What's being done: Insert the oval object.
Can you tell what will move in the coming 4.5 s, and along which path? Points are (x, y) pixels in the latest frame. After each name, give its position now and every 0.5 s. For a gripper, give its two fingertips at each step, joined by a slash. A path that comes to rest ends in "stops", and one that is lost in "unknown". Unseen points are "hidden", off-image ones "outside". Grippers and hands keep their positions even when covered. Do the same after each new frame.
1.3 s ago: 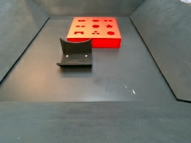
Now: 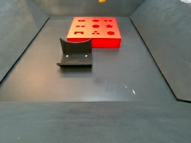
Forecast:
orange oval peg: (102, 0) (102, 1) (101, 2) (96, 4) (94, 6) (96, 8) (96, 10) (96, 10) (94, 13) (98, 17)
robot gripper: outside outside outside outside (94, 3)/(93, 1) (95, 5)/(95, 4) (96, 7)/(96, 6) (96, 8)/(96, 6) (94, 11)/(94, 9) (98, 15)/(97, 13)

